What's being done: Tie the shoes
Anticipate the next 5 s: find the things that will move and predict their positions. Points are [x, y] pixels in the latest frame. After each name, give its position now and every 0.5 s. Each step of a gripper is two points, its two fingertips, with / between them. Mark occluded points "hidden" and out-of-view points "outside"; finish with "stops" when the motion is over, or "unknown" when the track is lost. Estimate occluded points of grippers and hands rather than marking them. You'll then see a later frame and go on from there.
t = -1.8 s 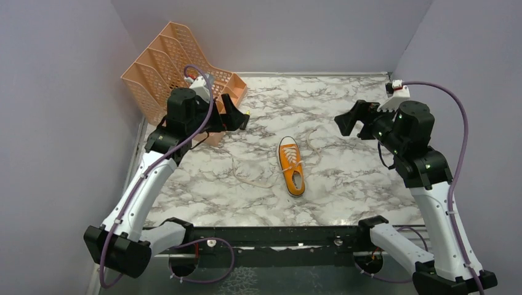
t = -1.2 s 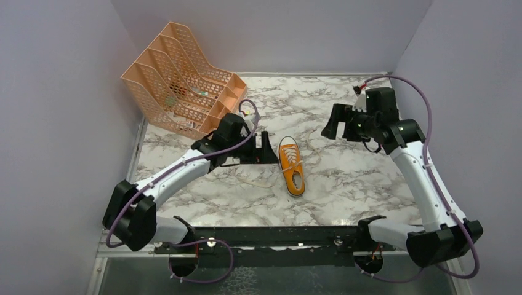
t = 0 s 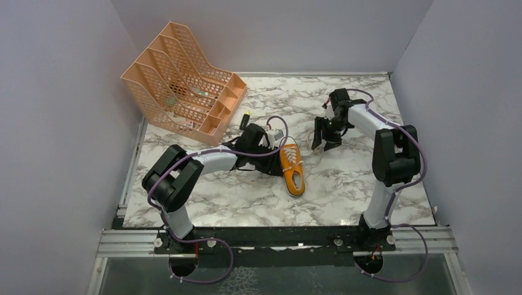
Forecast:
white shoelace: [282, 165] [283, 164] [284, 163] [285, 162] [286, 162] [287, 161] [288, 161] [289, 159] stops
robot's left gripper: [279, 173]/[283, 174] [280, 172]/[282, 173] [282, 170]/[283, 170] [282, 169]/[283, 169] [282, 167]/[282, 167] [282, 167]/[282, 167] [284, 162]/[284, 162] [285, 160]/[285, 160] [288, 158]/[288, 158] stops
robot's right gripper: [312, 148]/[323, 150] [312, 149]/[321, 150] [314, 151]/[327, 152] [321, 154]/[331, 145] [316, 168]/[317, 157] [312, 164]/[313, 157] [311, 170]/[312, 161] [311, 157]/[311, 157] [303, 155]/[303, 155] stops

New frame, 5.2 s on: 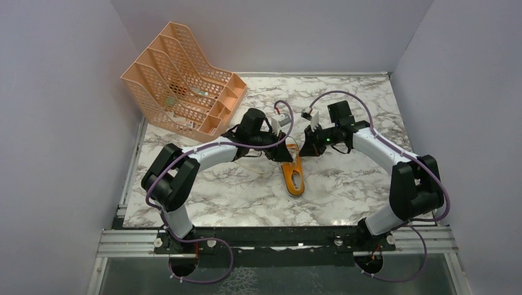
robot's right gripper: [299, 154]/[299, 154] [298, 155]/[298, 155] [297, 156]/[297, 156] [298, 152]/[298, 152] [292, 142]/[293, 142] [295, 138]/[297, 136] [310, 139]/[317, 136] [283, 171]/[294, 154] [257, 188]/[260, 169] [245, 172]/[255, 156] [248, 167]/[251, 163]

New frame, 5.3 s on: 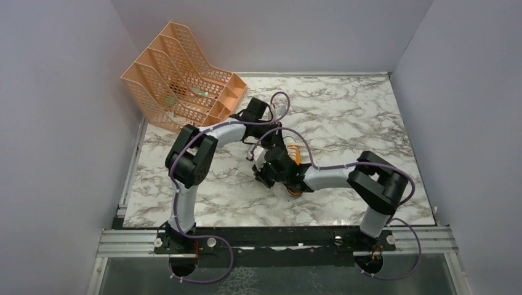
robot's right gripper: [255, 178]/[255, 178] [276, 174]/[276, 174] [305, 161]/[305, 161] [313, 152]/[313, 152] [305, 145]/[305, 145] [304, 146]/[304, 146] [303, 142]/[303, 142] [300, 144]/[300, 144] [301, 146]/[301, 146] [301, 150]/[301, 150] [301, 156]/[301, 156]

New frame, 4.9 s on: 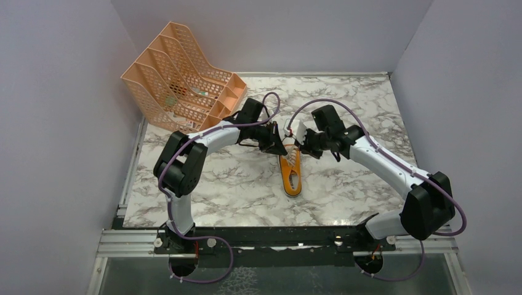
robot's right gripper: [302, 152]/[302, 152] [302, 166]/[302, 166] [299, 150]/[299, 150] [300, 153]/[300, 153] [304, 152]/[304, 152] [304, 160]/[305, 159] [306, 145]/[325, 138] [302, 144]/[311, 147] [302, 150]/[312, 154] [301, 151]/[303, 152] [297, 151]/[297, 151]

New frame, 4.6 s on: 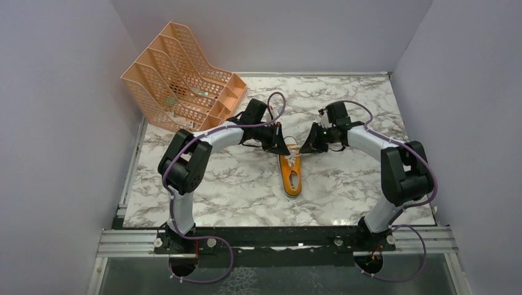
robot's left gripper: [290, 154]/[290, 154] [290, 154]/[290, 154] [289, 155]/[289, 155] [289, 156]/[289, 156] [289, 156]/[289, 156] [289, 156]/[289, 156] [286, 158]/[287, 158] [276, 156]/[288, 155] [279, 152]/[290, 150] [289, 157]/[294, 157] [295, 156]/[300, 156]
robot's right gripper: [300, 151]/[301, 151] [296, 152]/[296, 152] [290, 152]/[309, 150] [283, 171]/[290, 170] [287, 170]/[291, 169] [289, 172]/[289, 172] [315, 180]/[315, 180] [329, 181]/[329, 181] [333, 183]/[333, 183] [337, 182]/[337, 182] [338, 181]/[338, 181]

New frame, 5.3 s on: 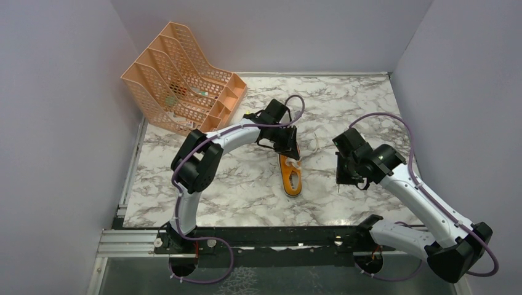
white shoelace: [297, 163] [295, 161] [291, 161] [285, 164] [285, 166] [285, 166] [285, 165] [284, 164] [281, 165] stops
robot's left gripper: [298, 158]/[299, 158] [284, 148]/[284, 148] [276, 155]/[284, 156] [260, 164]/[270, 163] [259, 169]/[268, 167] [274, 153]/[284, 152] [273, 151]/[283, 151] [258, 147]/[270, 146] [250, 151]/[263, 150] [231, 148]/[248, 146] [227, 146]/[246, 144]
robot's right gripper: [339, 181]/[339, 181] [346, 179]/[346, 179] [308, 182]/[308, 182] [261, 196]/[261, 196] [267, 172]/[281, 169] [309, 155]/[326, 165] [308, 152]/[314, 160] [289, 128]/[289, 128] [258, 140]/[273, 138] [249, 186]/[267, 187] [256, 185]/[269, 191]

